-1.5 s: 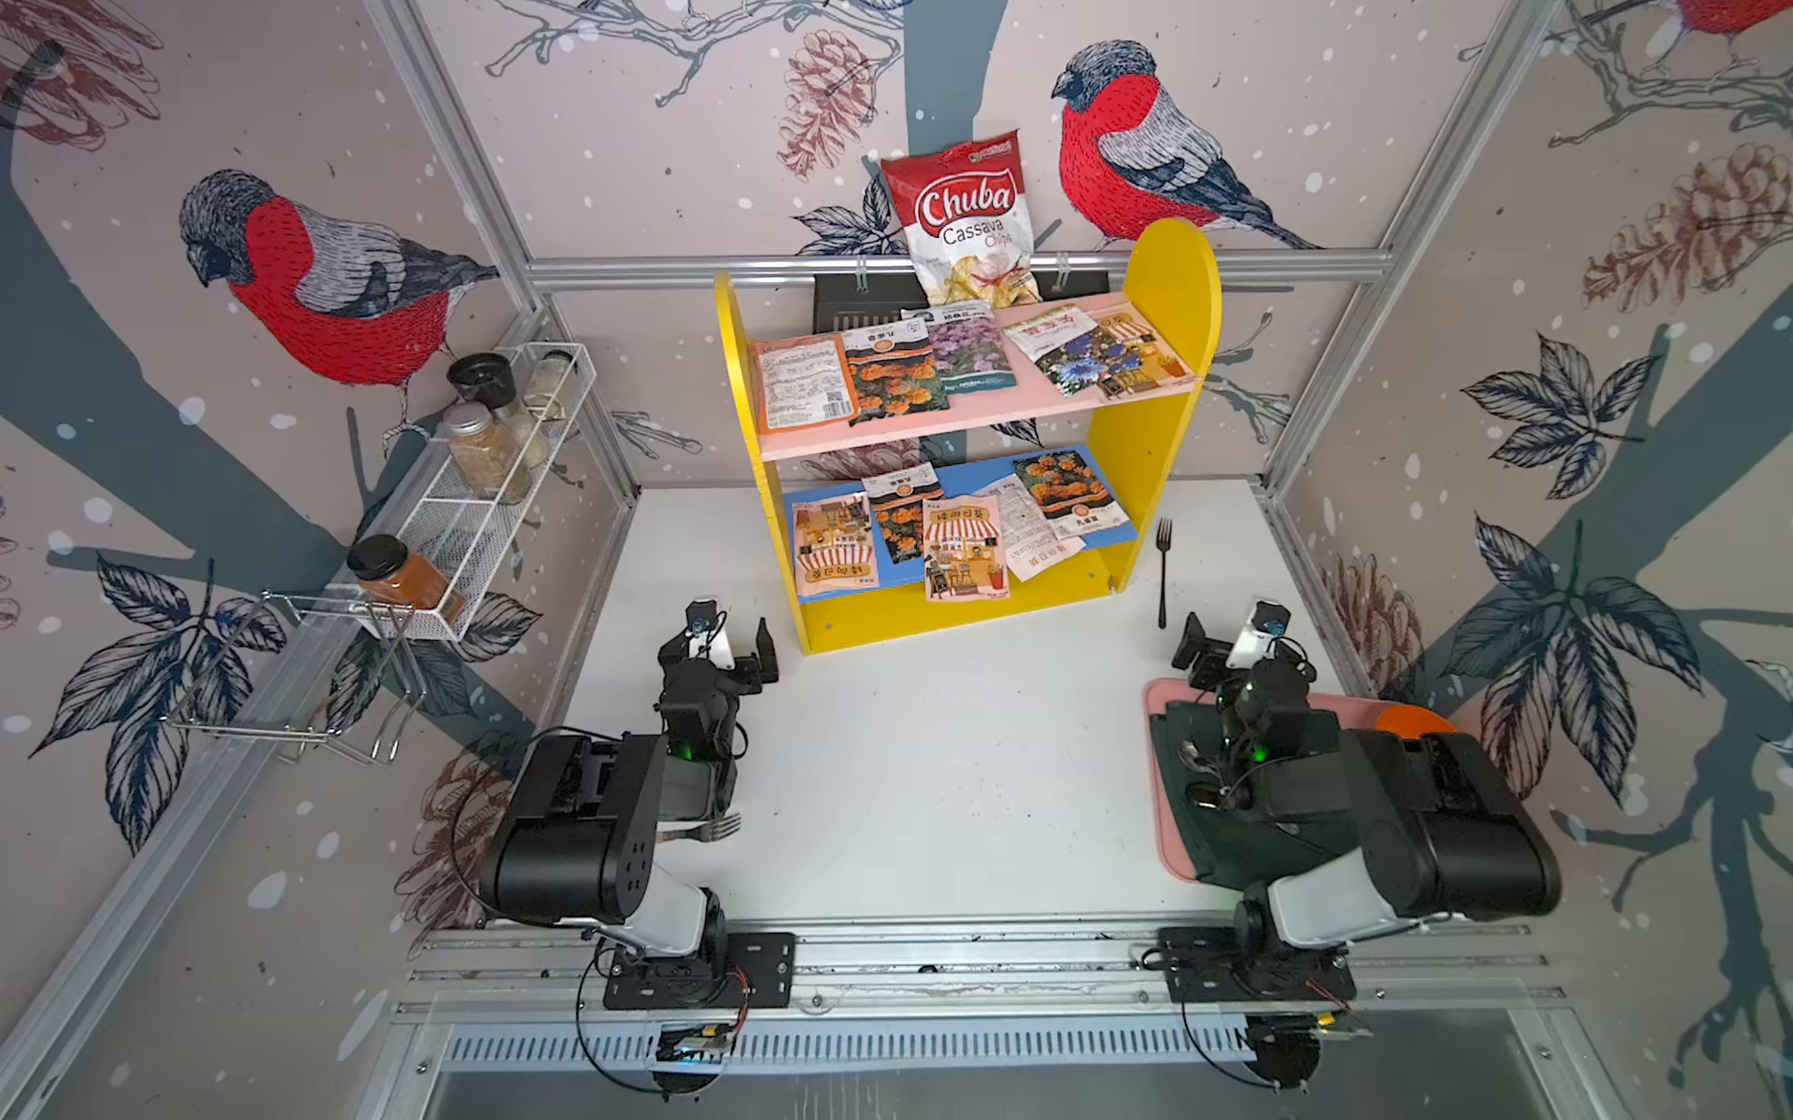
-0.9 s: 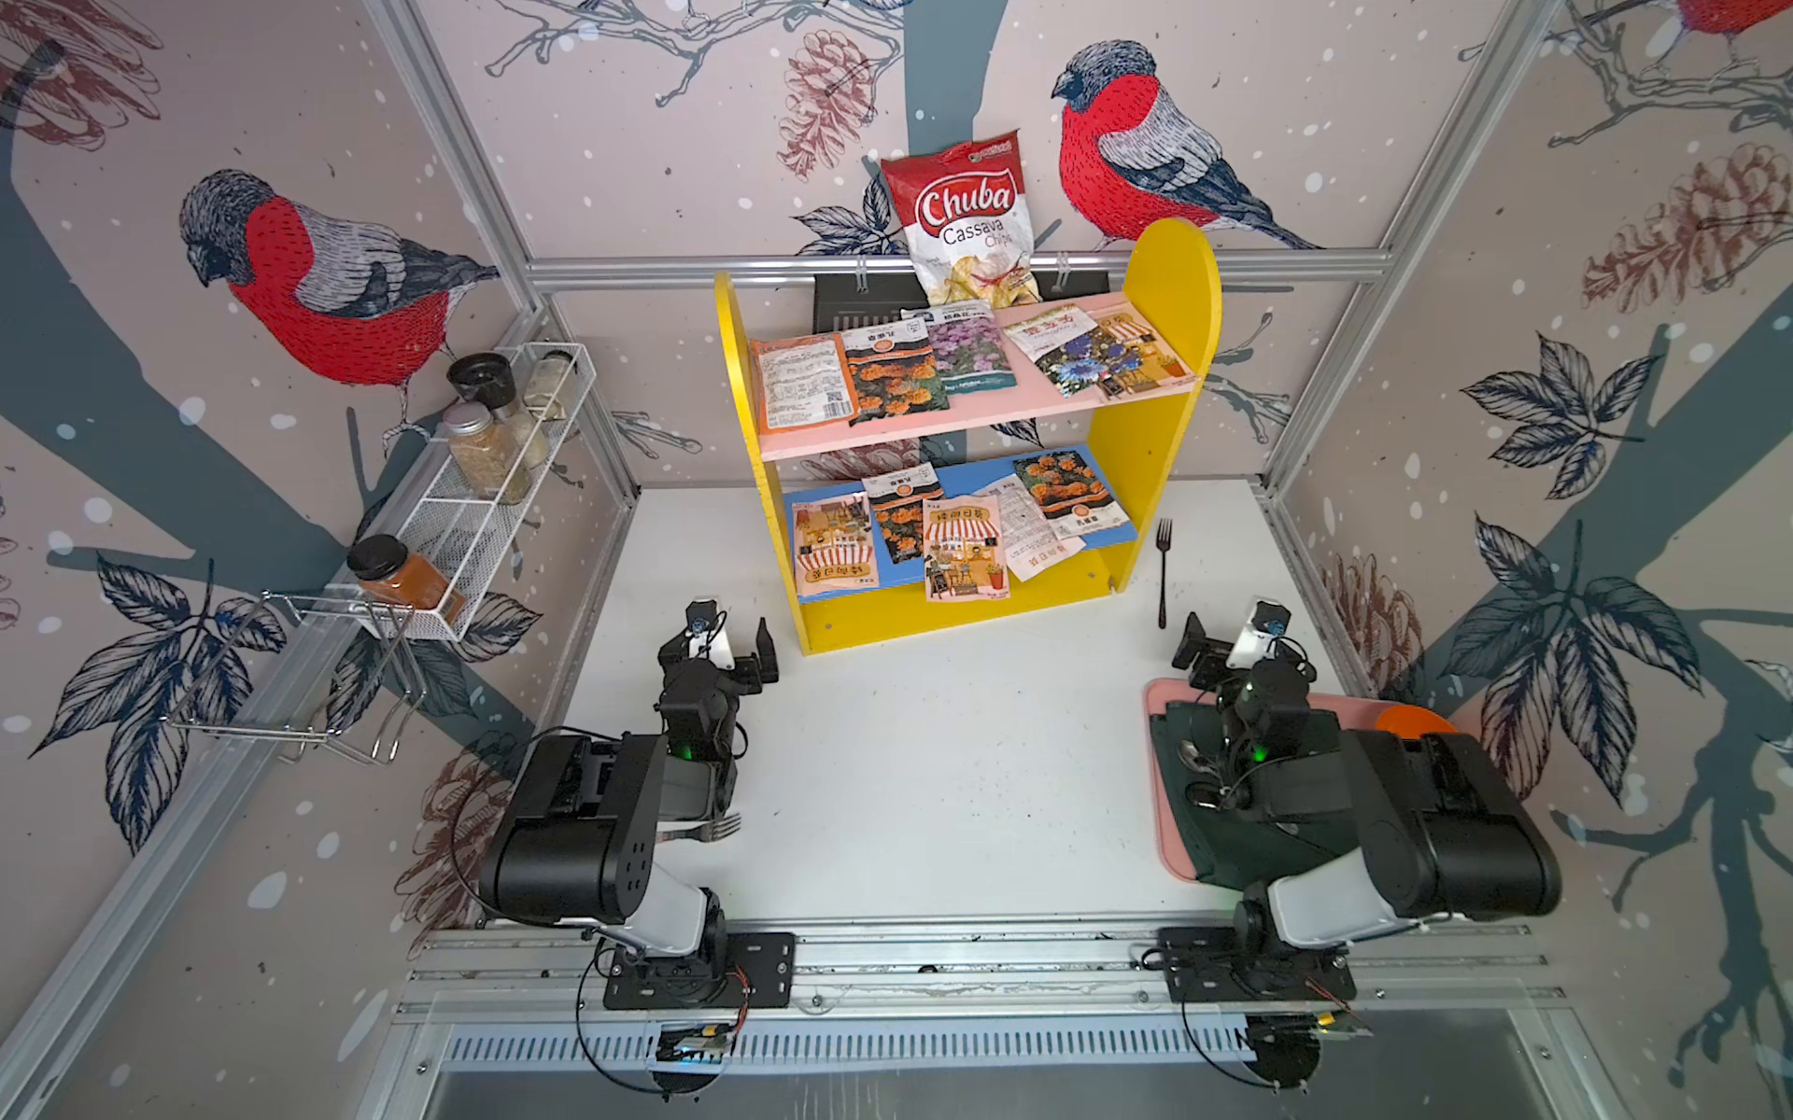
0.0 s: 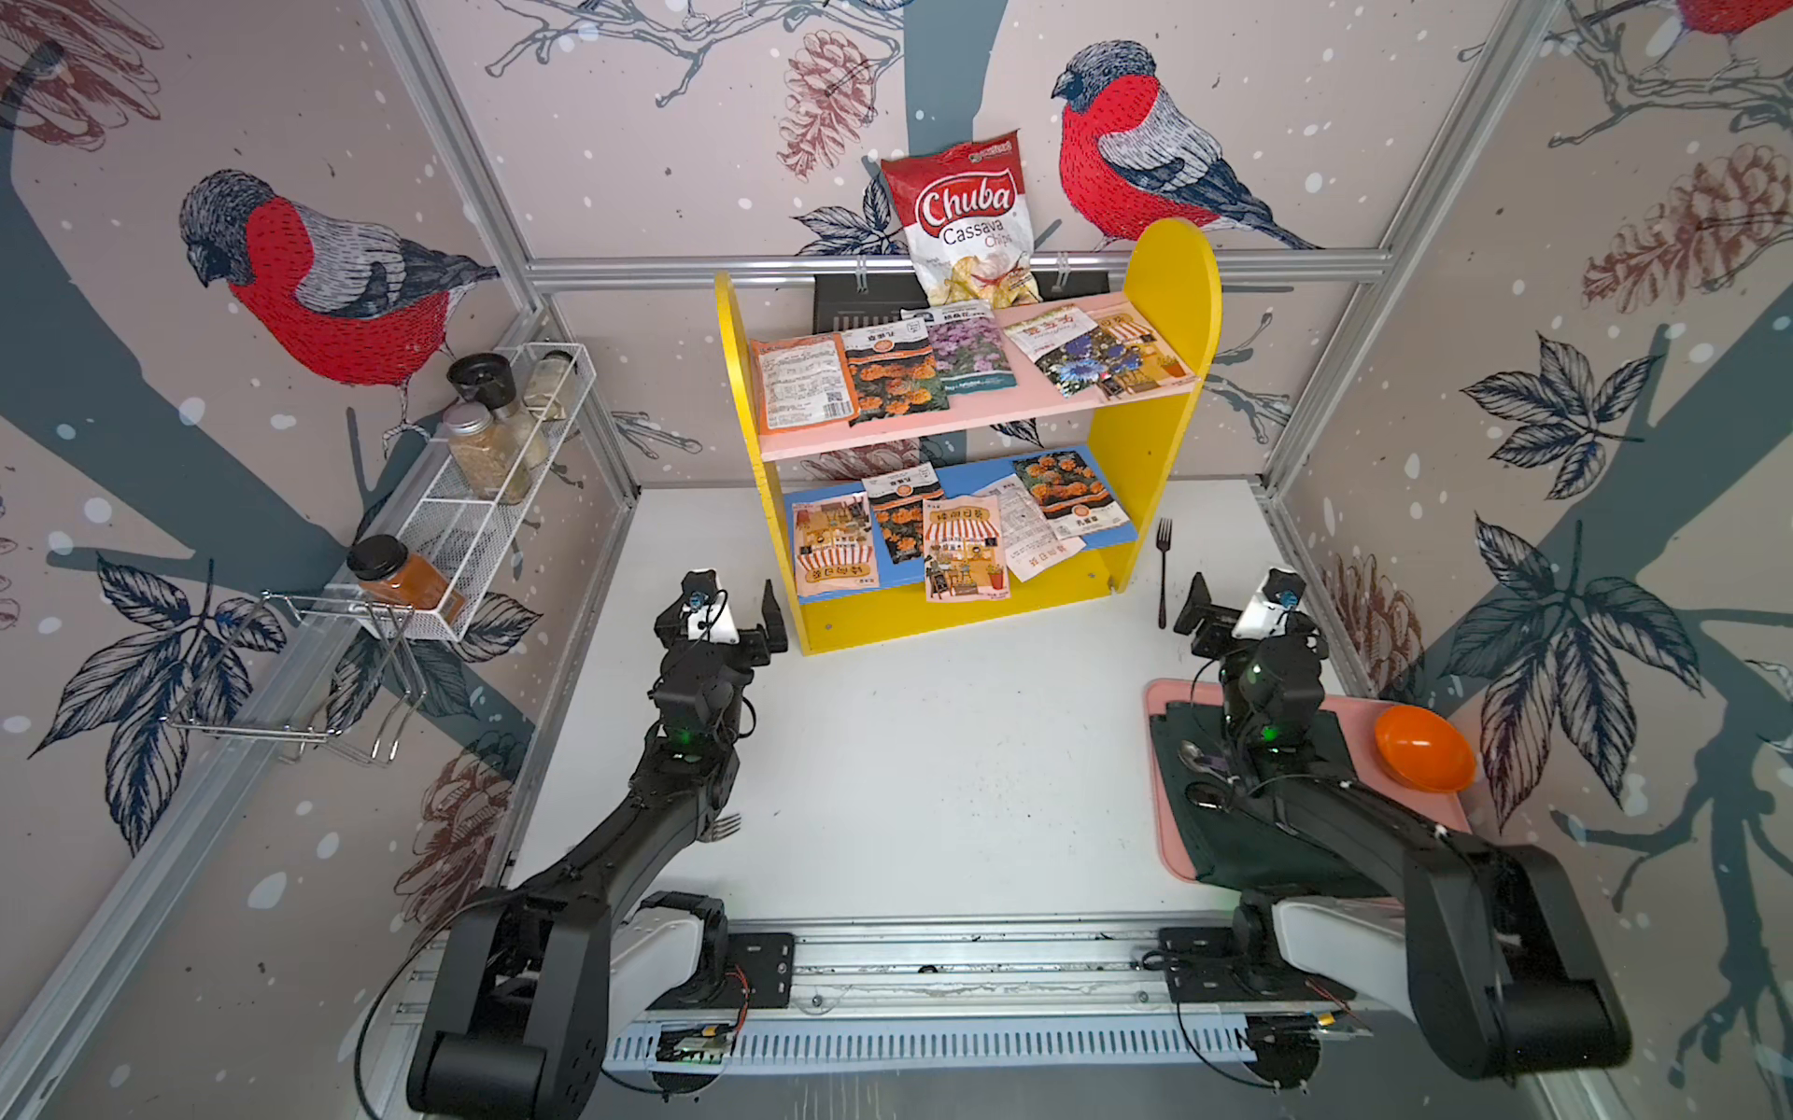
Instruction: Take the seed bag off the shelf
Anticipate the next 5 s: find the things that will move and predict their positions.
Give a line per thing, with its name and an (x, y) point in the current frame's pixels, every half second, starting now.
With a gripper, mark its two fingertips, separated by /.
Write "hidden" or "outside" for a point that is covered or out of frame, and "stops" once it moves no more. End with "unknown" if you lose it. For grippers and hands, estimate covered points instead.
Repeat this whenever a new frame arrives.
robot's left gripper: (692, 590)/(767, 584) (751, 579)/(825, 572) (789, 552)/(859, 555) (804, 525)/(869, 528) (815, 500)/(877, 494) (850, 435)/(910, 422) (851, 405)/(915, 390) (824, 398)/(882, 378) stops
robot's right gripper: (1196, 578)/(1272, 593) (1162, 529)/(1240, 541) (1105, 445)/(1162, 459) (1026, 400)/(1066, 419) (967, 388)/(1012, 401) (940, 382)/(983, 396) (925, 387)/(963, 399) (909, 387)/(943, 398) (904, 392)/(936, 402) (900, 430)/(930, 437) (912, 411)/(938, 419)

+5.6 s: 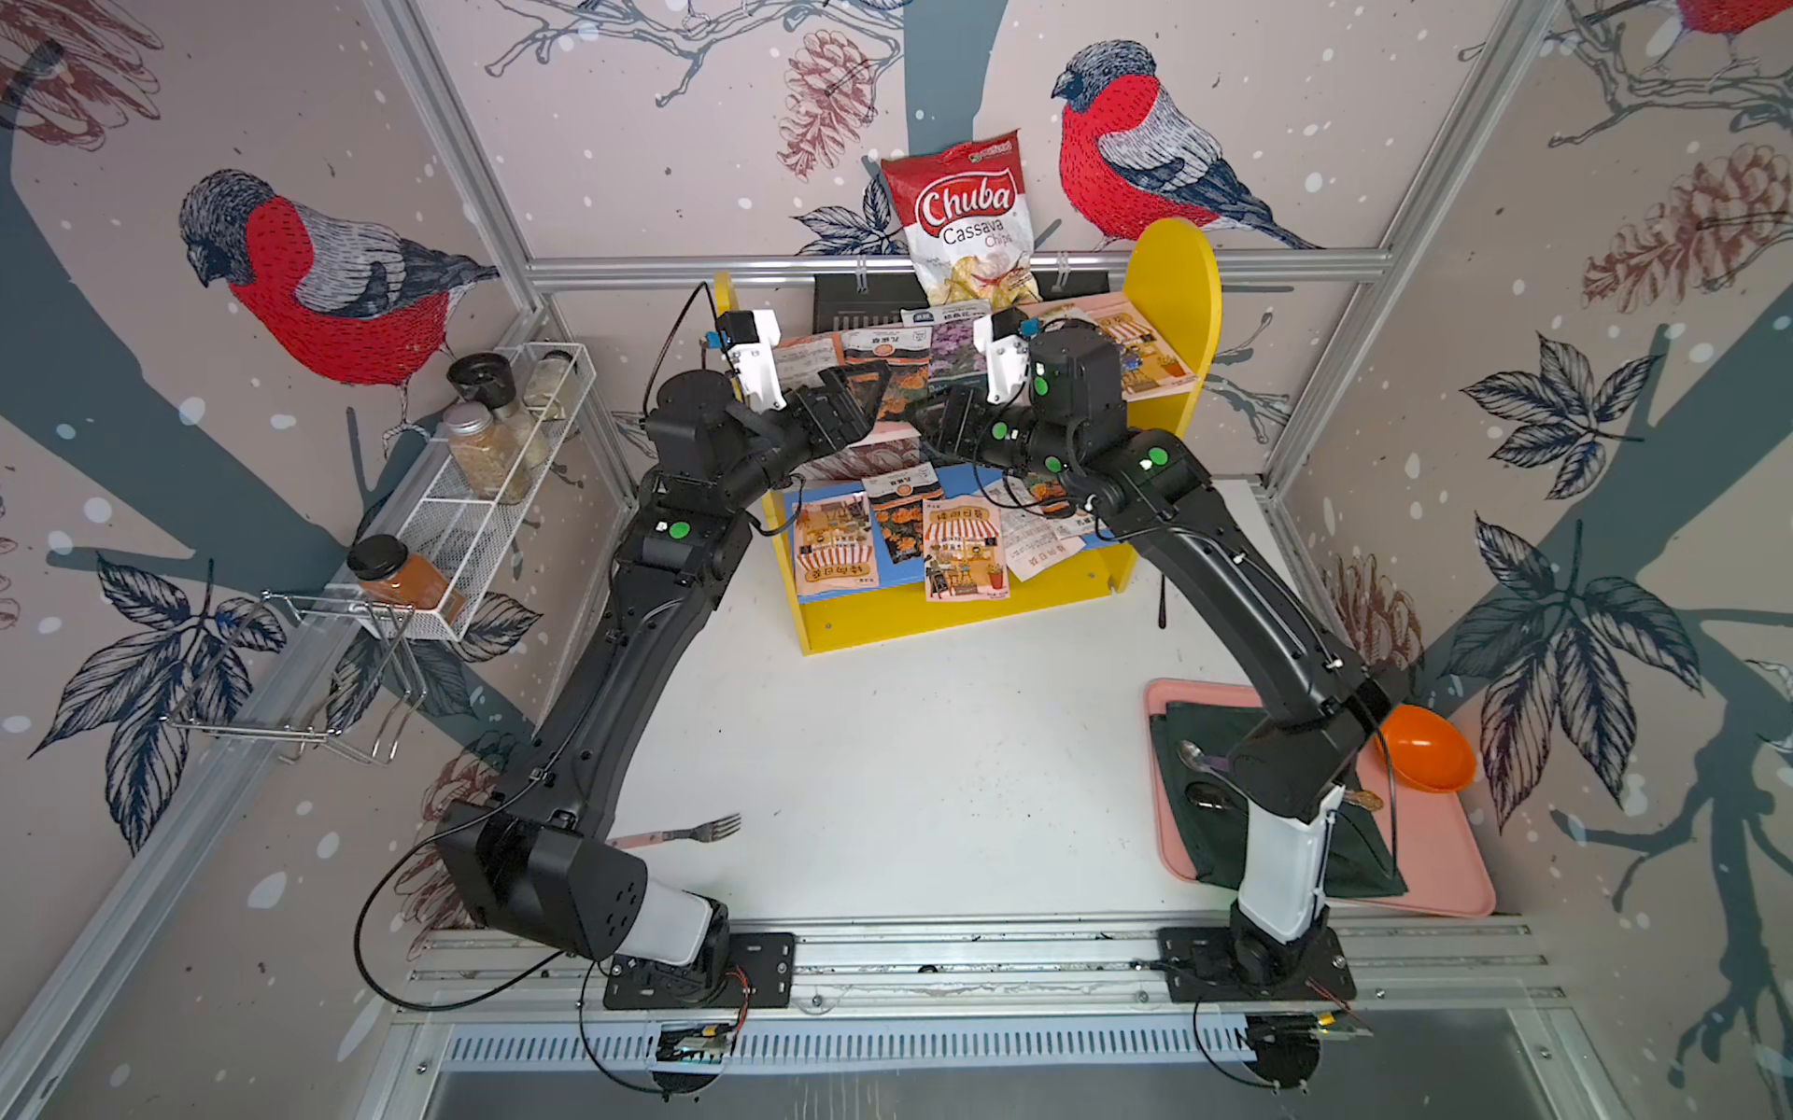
orange marigold seed packet: (888, 372) (888, 372) (888, 372) (888, 372) hidden hidden hidden (918, 380) stops
robot's left gripper: (837, 389)/(885, 368) (841, 385)/(889, 364) (832, 389)/(889, 367) (852, 373)/(929, 370) (860, 372)/(943, 383) (842, 376)/(922, 387) (853, 394)/(929, 402) (882, 403)/(956, 409) (861, 392)/(938, 393) (835, 396)/(916, 399) (811, 432)/(892, 443)
robot's right gripper: (903, 410)/(925, 417) (904, 413)/(917, 418) (910, 417)/(940, 426) (922, 445)/(980, 453) (963, 479)/(1023, 482) (989, 489)/(1049, 492) (1000, 487)/(1059, 491) (1005, 484)/(1064, 489) (996, 451)/(1026, 468) (956, 438)/(971, 456) (943, 419)/(952, 436)

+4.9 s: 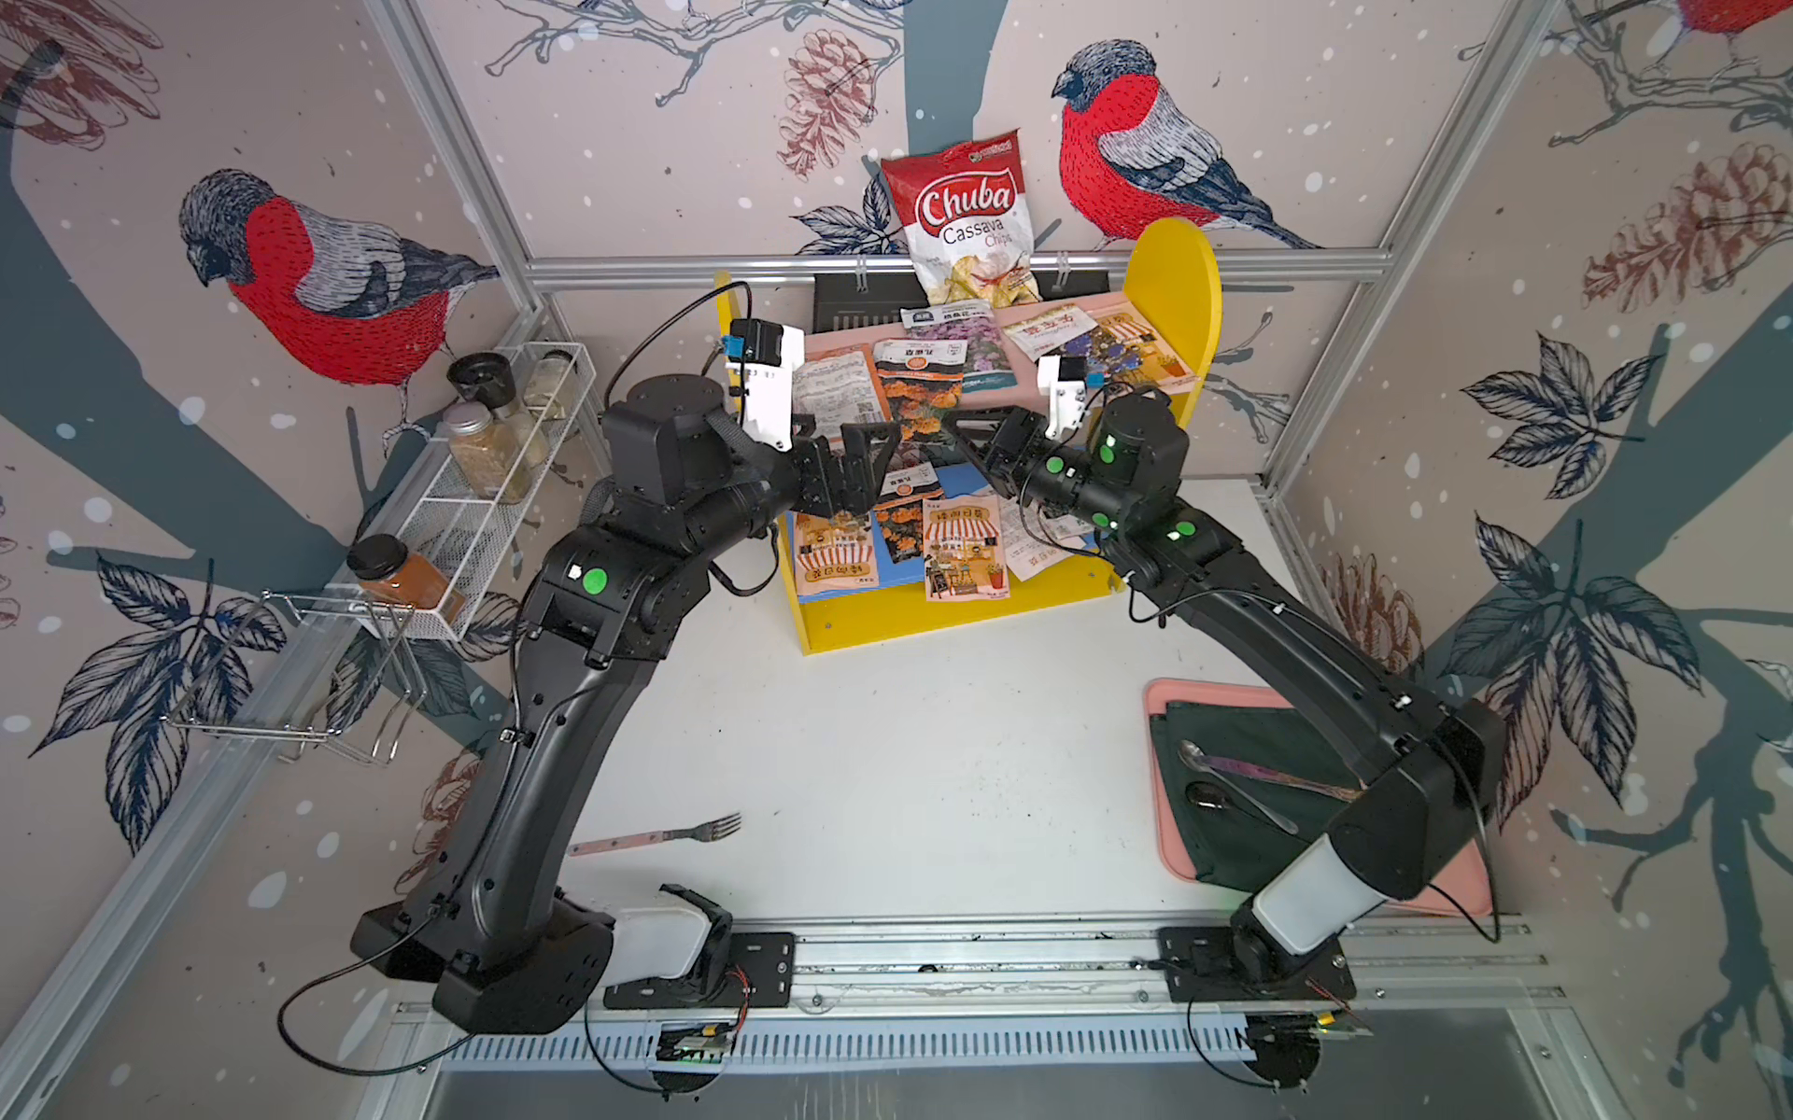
orange marigold seed packet: (922, 389) (920, 385) (910, 367) (938, 350) (1000, 372) (971, 500) (942, 627) (903, 692) (868, 696) (844, 700) (850, 701)
robot's left gripper: (817, 422)/(897, 433) (803, 449)/(884, 462) (801, 460)/(881, 470) (799, 468)/(878, 476) (793, 485)/(870, 500) (795, 542)/(867, 558) (785, 567)/(857, 582) (768, 590)/(841, 605) (768, 613)/(839, 627) stops
robot's right gripper: (945, 416)/(956, 434) (935, 420)/(941, 433) (935, 415)/(937, 417) (965, 400)/(967, 402) (1023, 429)/(1026, 431) (1044, 556)/(1045, 556) (985, 699)/(987, 698) (929, 737)/(931, 737) (884, 731)/(886, 732) (860, 734)/(862, 735) (871, 742)/(874, 743)

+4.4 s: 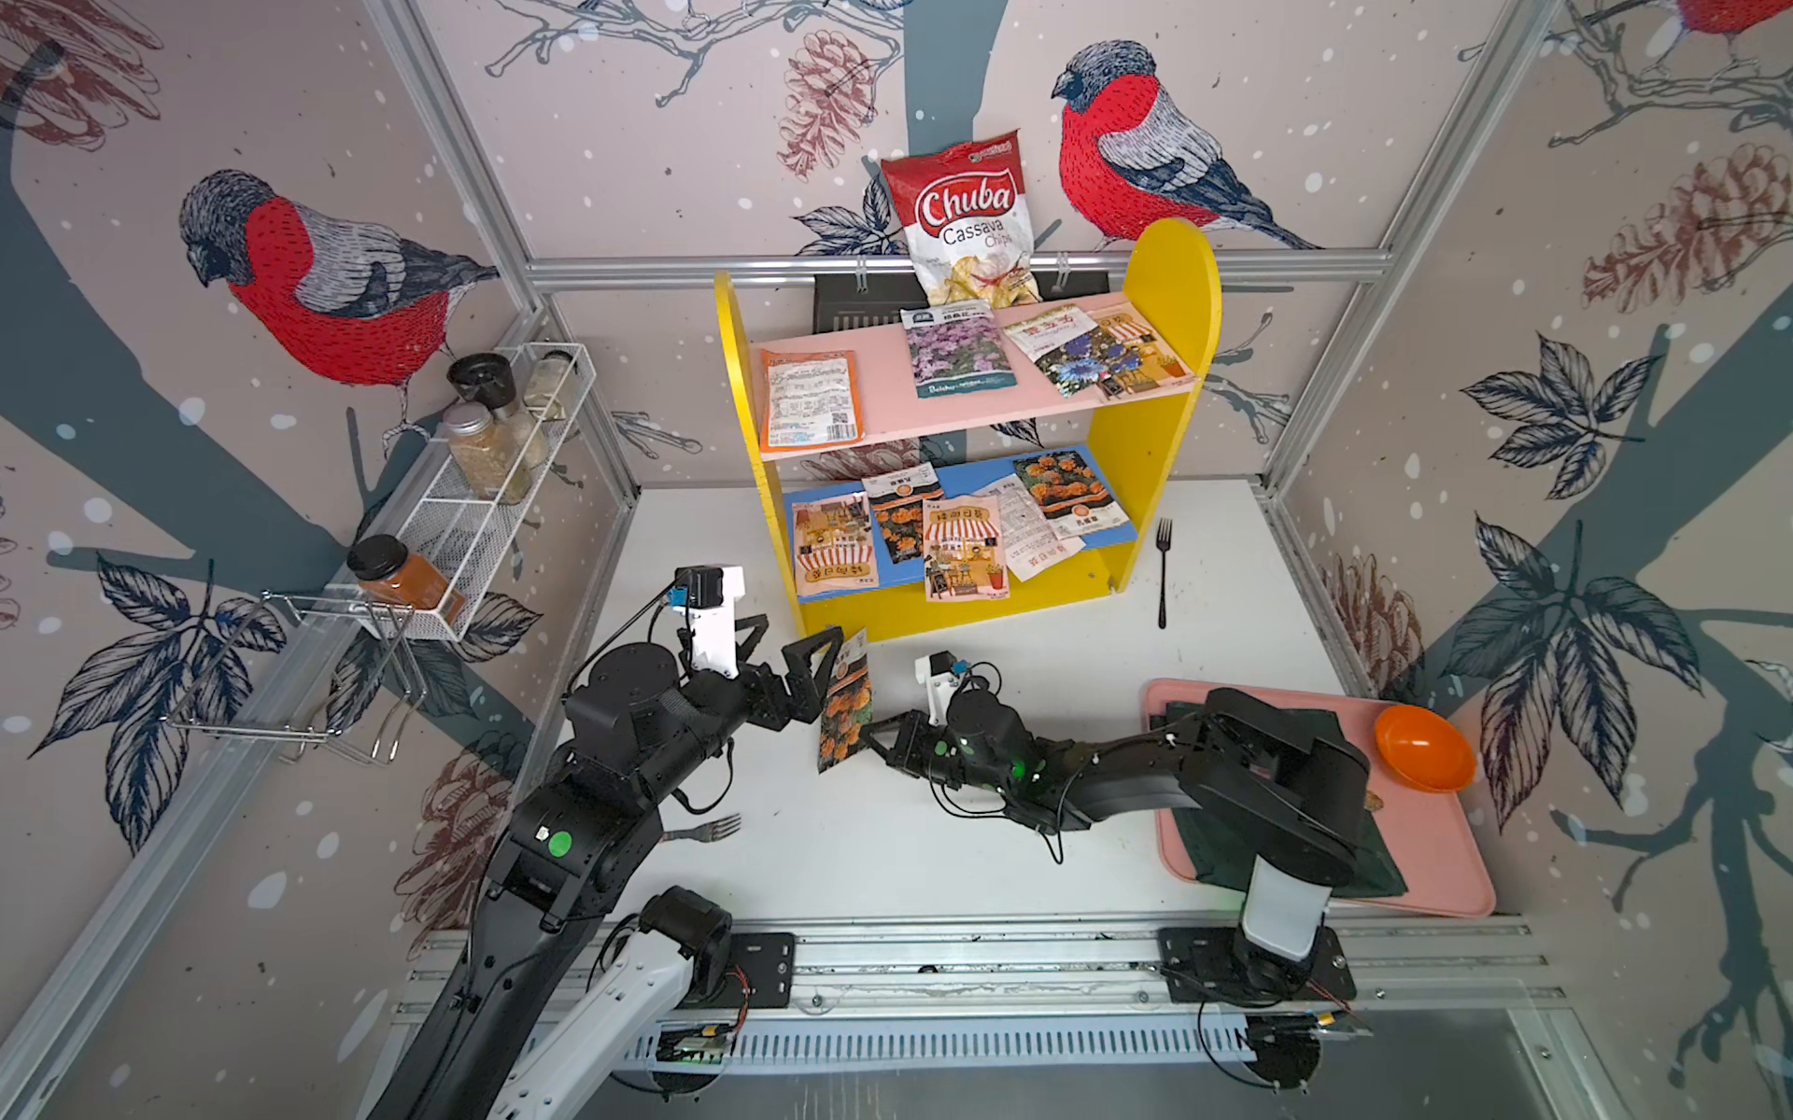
robot's left gripper: (769, 619)/(840, 633) (771, 623)/(842, 636) (773, 625)/(843, 639) (773, 628)/(843, 642) (773, 629)/(843, 642) (775, 620)/(845, 633) (784, 596)/(853, 604) (802, 582)/(868, 589) stops
robot's right gripper: (860, 732)/(862, 733) (867, 741)/(869, 743) (885, 741)/(888, 743) (878, 733)/(896, 745) (862, 717)/(904, 733) (873, 718)/(936, 725) (916, 658)/(982, 656) (987, 558)/(1065, 552) (981, 435)/(1070, 420) (965, 349)/(1052, 328) (954, 347)/(1032, 322)

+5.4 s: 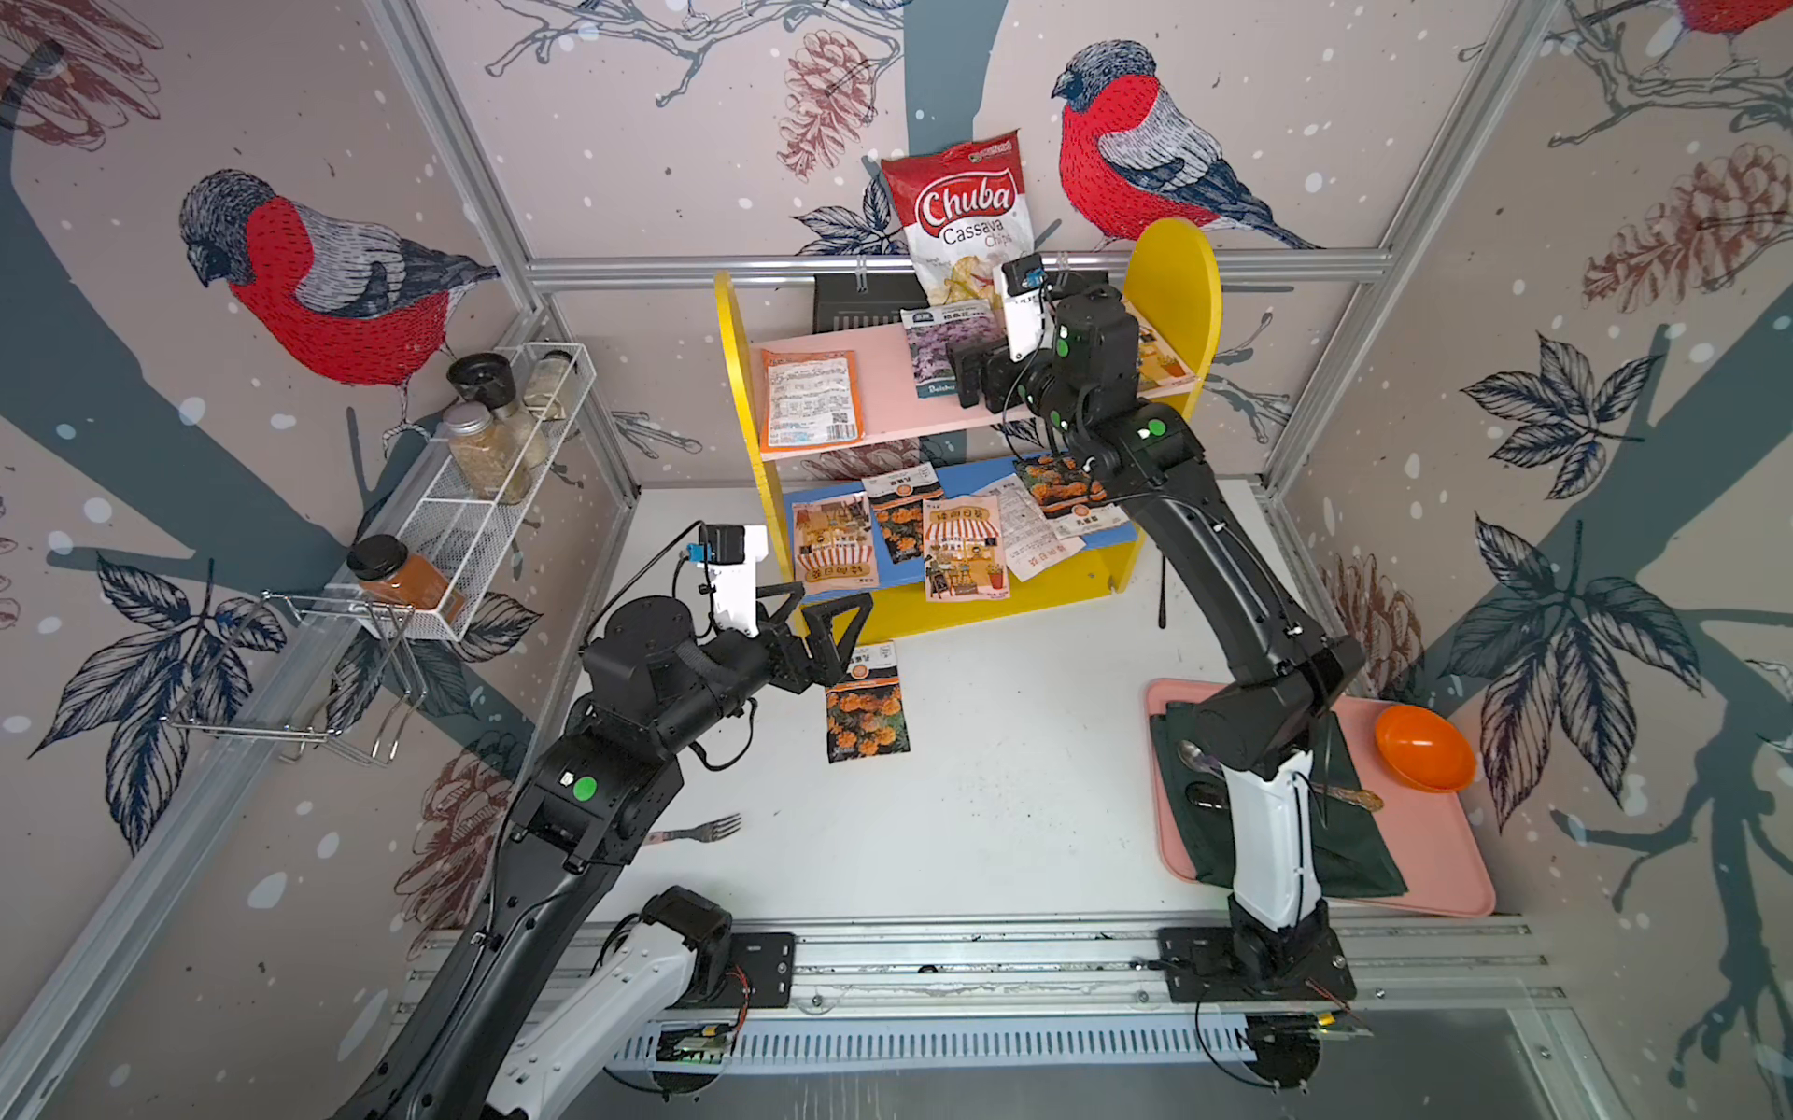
robot's left gripper: (805, 587)/(869, 600) (803, 599)/(864, 624) (801, 610)/(860, 642) (797, 611)/(857, 643) (794, 612)/(854, 645) (794, 615)/(854, 648) (797, 615)/(857, 646) (792, 620)/(853, 650) stops
robot's right gripper: (946, 348)/(1019, 321) (941, 354)/(1012, 323) (938, 361)/(1007, 327) (948, 375)/(1016, 337) (951, 385)/(1012, 341) (954, 389)/(1009, 346) (957, 408)/(1007, 364) (957, 421)/(1000, 375) (955, 426)/(996, 376) (918, 397)/(969, 352) (938, 408)/(989, 365)

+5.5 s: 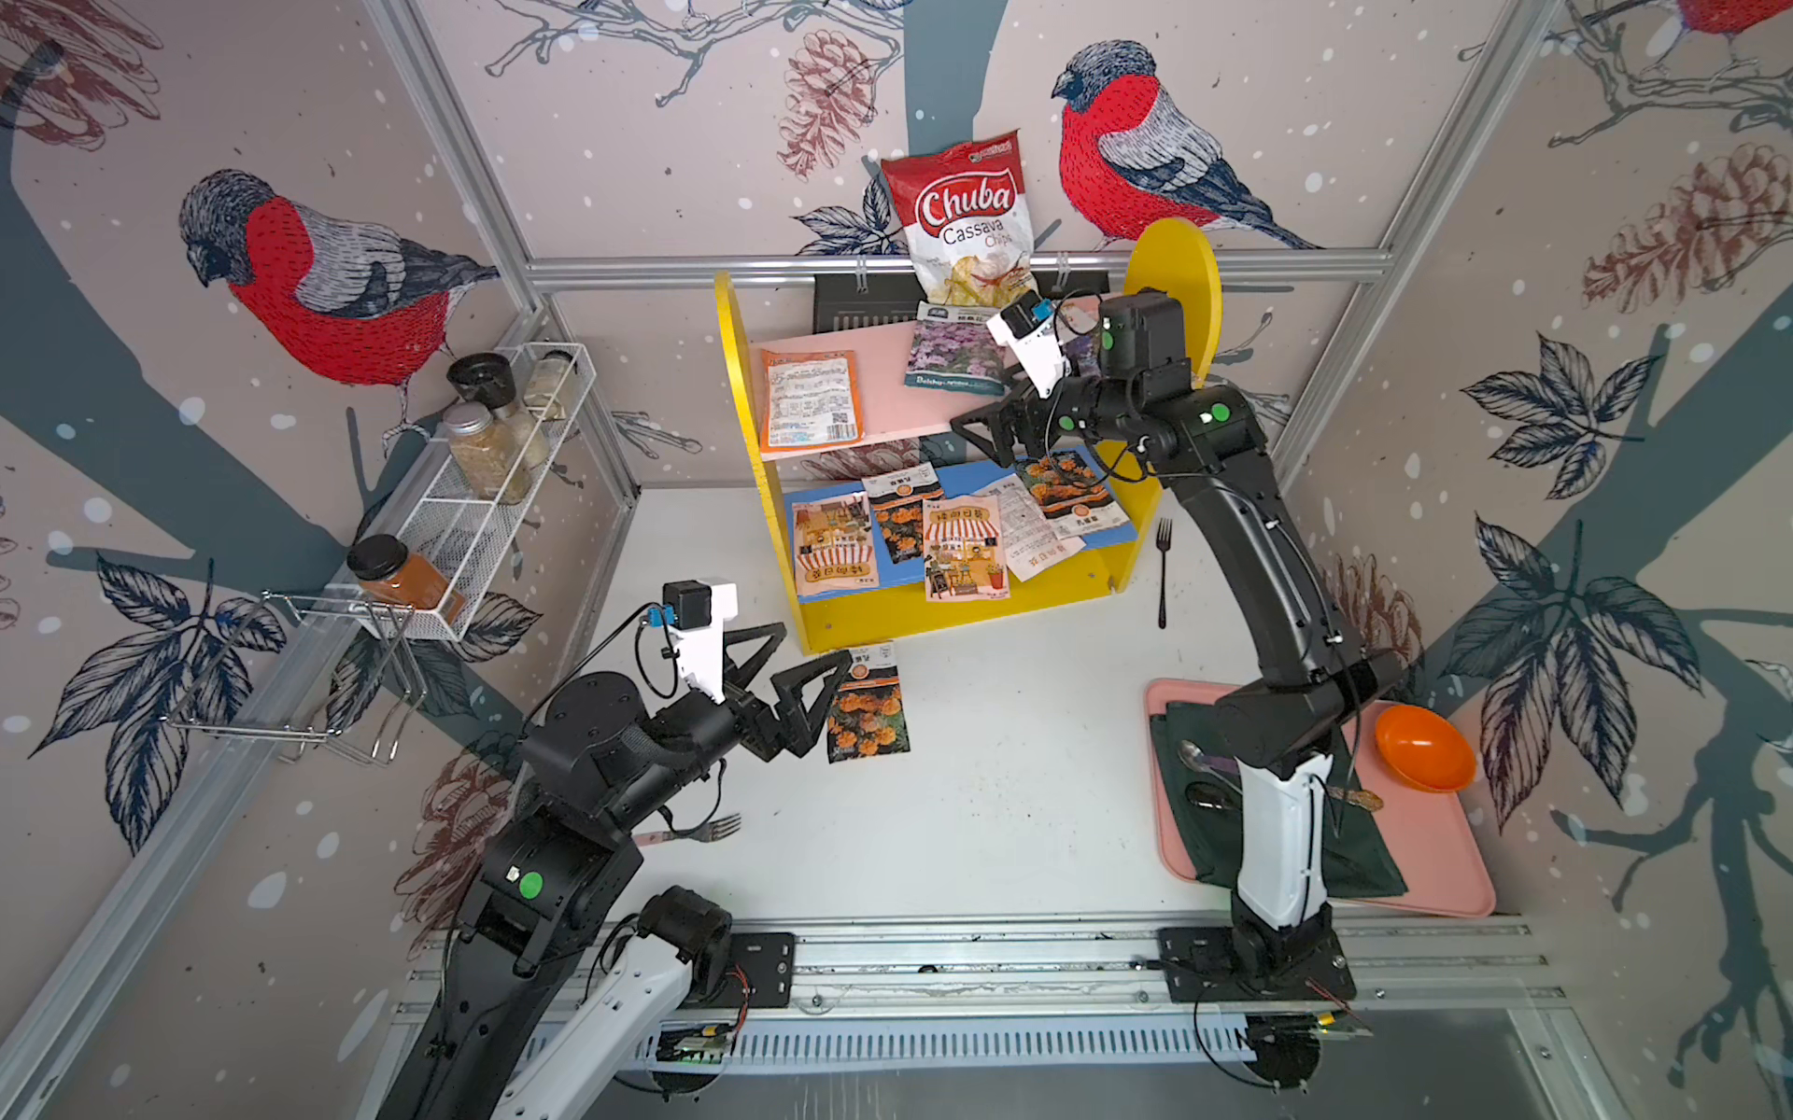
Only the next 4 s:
robot's right gripper: (950, 426)/(996, 380) (936, 453)/(976, 401) (922, 401)/(973, 355) (919, 360)/(987, 324) (949, 369)/(1019, 334) (989, 372)/(1062, 336) (997, 366)/(1071, 327) (930, 362)/(999, 337) (952, 361)/(999, 346)

